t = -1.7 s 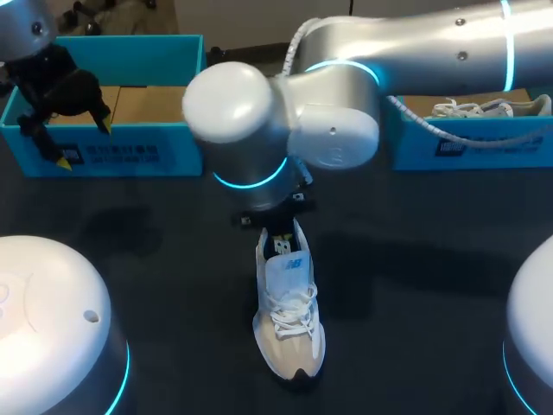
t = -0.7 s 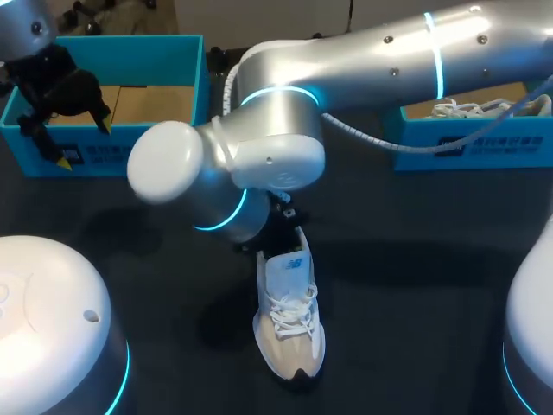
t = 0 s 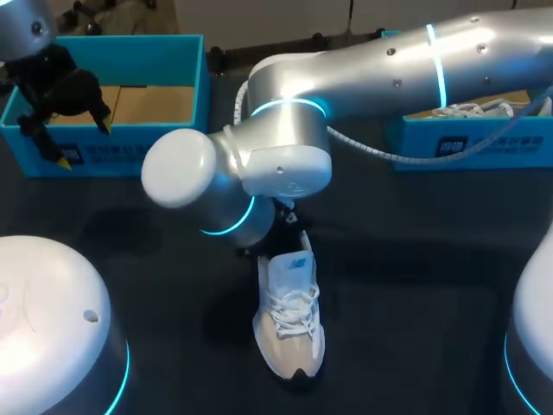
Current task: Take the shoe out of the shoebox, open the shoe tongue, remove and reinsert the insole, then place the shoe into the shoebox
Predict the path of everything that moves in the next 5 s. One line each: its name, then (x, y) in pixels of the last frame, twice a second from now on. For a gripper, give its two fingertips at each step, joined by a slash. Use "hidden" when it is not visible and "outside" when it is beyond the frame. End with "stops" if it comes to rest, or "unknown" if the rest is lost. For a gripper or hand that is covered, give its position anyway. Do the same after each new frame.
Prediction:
robot's right gripper: (294, 255)/(294, 255) (299, 245)/(299, 245) (291, 258)/(291, 258) (290, 247)/(290, 247) (288, 264)/(288, 264) (285, 258)/(285, 258) (283, 258)/(294, 257) (269, 269)/(305, 267) (259, 273)/(308, 270) (258, 275)/(307, 273) (262, 286)/(314, 284)

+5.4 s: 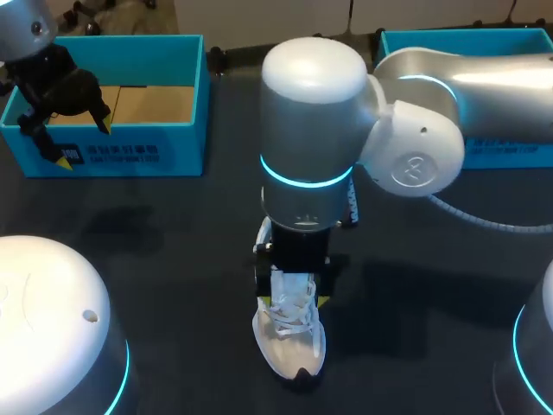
robot's right gripper: (269, 304)/(314, 304) (284, 286)/(297, 285) (278, 284)/(289, 283) (276, 293)/(287, 293) (272, 275)/(285, 274) (273, 266)/(286, 264) (268, 237)/(294, 223) (273, 240)/(298, 210) (268, 236)/(279, 198) (268, 238)/(273, 200) (274, 243)/(277, 208)

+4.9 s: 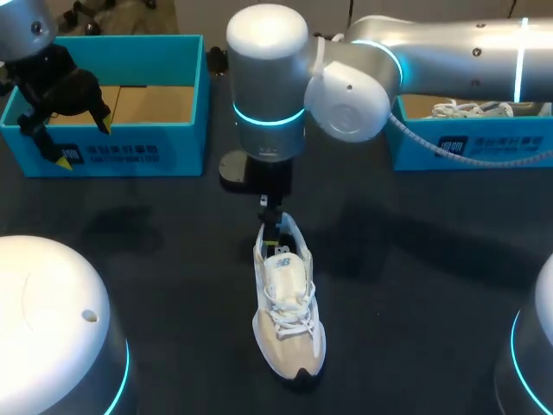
white and beige sneaker: (289, 303) (289, 303) (288, 298) (309, 262) (322, 233) (329, 207) (366, 161) (389, 132) (414, 95) (429, 56) (461, 34)
robot's left gripper: (104, 135)/(70, 167) (104, 135)/(70, 167) (104, 135)/(70, 167) (104, 135)/(70, 167) (104, 135)/(70, 167) (95, 128)/(71, 162) (52, 98)/(49, 127) (23, 88)/(42, 108) (3, 74)/(41, 82) outside/(37, 66) outside/(36, 64)
robot's right gripper: (273, 243)/(277, 207) (277, 244)/(281, 211) (284, 236)/(285, 224) (288, 209)/(289, 204) (301, 156)/(301, 150) (313, 142)/(313, 136) (348, 91)/(348, 85) (361, 75)/(361, 69) (395, 30)/(395, 24) (405, 5)/outside outside

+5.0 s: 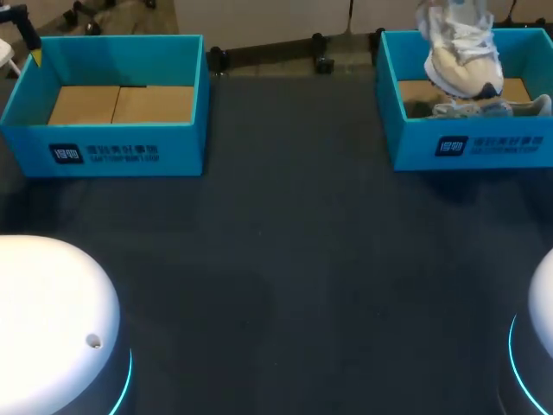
white and beige sneaker: (461, 34) (482, 25) (478, 23) (474, 20) (468, 11) (470, 9) (471, 21) (472, 34) (474, 42) (472, 51) (471, 61)
robot's right gripper: outside outside outside (526, 4)/(532, 1) (535, 2)/(542, 2) (537, 6)/(544, 5) (539, 12)/(546, 12) (536, 32)/(543, 31) (540, 34)/(547, 33) (536, 45)/(543, 44) (538, 56)/(544, 56)

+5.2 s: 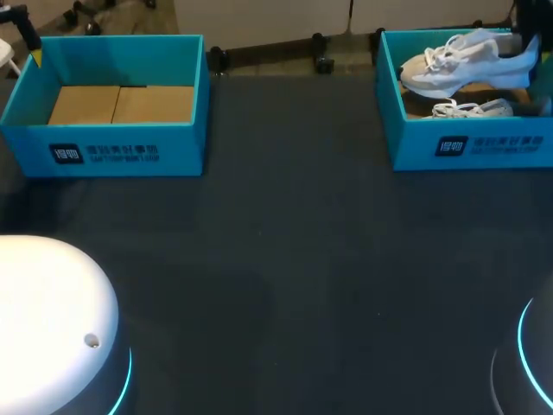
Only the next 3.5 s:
white and beige sneaker: (471, 64) (470, 71) (471, 79) (470, 79) (470, 80) (469, 82) stops
robot's right gripper: (536, 60)/(542, 60) (534, 68)/(540, 68) (533, 77)/(539, 78) (529, 83)/(535, 83) (530, 79)/(535, 79) (526, 84)/(532, 84) (519, 91)/(535, 92) (506, 72)/(545, 74)

